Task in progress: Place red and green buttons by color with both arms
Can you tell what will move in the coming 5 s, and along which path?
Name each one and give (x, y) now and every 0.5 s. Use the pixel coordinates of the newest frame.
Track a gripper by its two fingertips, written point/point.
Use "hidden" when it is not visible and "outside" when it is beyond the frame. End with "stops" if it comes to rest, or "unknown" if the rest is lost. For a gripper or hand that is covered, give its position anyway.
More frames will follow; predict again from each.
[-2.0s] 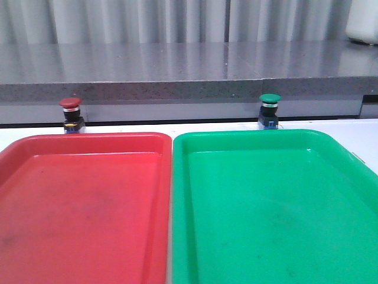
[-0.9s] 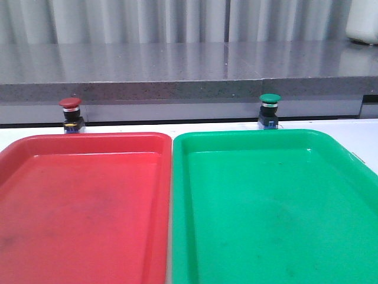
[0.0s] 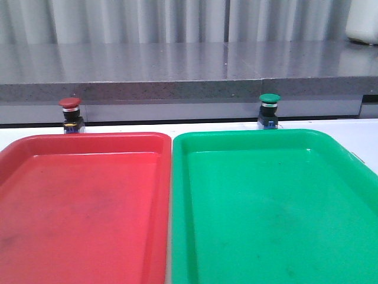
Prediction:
red push button: (73, 116) (73, 116) (73, 116) (73, 116) (73, 116) (73, 116) (73, 116) (61, 90) (48, 131) (46, 176) (46, 185)
robot's left gripper: outside outside outside outside (21, 66)/(62, 66) (60, 96)/(90, 98) (70, 109)/(87, 110) (59, 69)/(77, 70) (48, 106)/(71, 106) (48, 172)/(72, 173) (37, 144)/(82, 145)

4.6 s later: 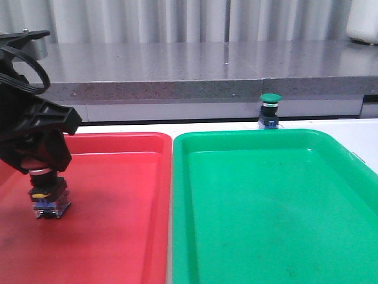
green push button: (269, 112) (269, 112) (269, 112) (269, 112) (269, 112) (269, 112) (269, 112) (270, 112) (273, 102) (283, 72) (289, 106)
robot's left gripper: (48, 176)/(73, 177) (29, 120)/(72, 120) outside outside outside outside outside outside outside outside outside
robot's right gripper: outside outside outside outside outside outside (271, 94)/(303, 91) (257, 102)/(282, 100) (260, 106)/(279, 105) (272, 41)/(294, 40) (274, 107)/(301, 105)

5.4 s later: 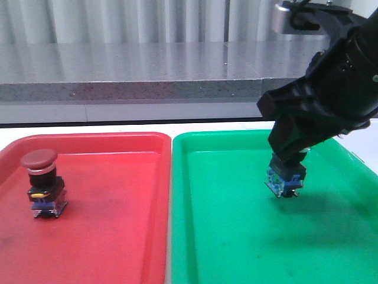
green push button: (288, 166) (287, 171) (285, 175) (284, 180) stops
robot's right gripper: (271, 150)/(297, 146) (266, 168)/(298, 164) (301, 60)/(325, 61) outside outside outside outside outside outside outside outside

